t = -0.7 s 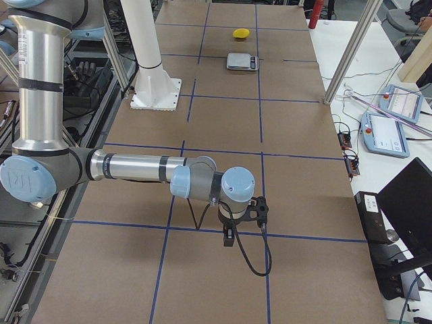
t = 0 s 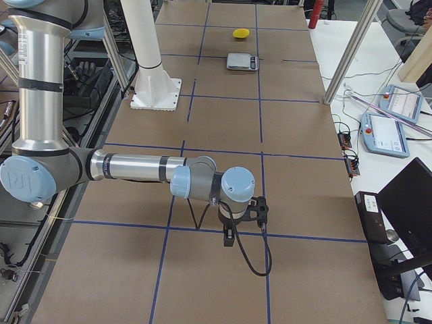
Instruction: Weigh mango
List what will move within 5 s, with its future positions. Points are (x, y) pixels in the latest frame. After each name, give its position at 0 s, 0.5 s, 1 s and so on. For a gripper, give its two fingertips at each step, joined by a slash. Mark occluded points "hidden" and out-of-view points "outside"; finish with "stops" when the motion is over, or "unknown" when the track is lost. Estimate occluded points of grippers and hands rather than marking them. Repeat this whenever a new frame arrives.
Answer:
yellow mango: (241, 33) (241, 33) (241, 33) (241, 33) (241, 32) (242, 32) (245, 25) (244, 36) (242, 50) stops
right gripper: outside outside (245, 25)/(246, 19) (243, 33)/(243, 27) (242, 35)/(242, 29) (241, 36)/(241, 30) (244, 30)/(244, 25) (243, 41)/(244, 35) (241, 54)/(242, 49) (246, 42)/(247, 37) (252, 27)/(253, 21)

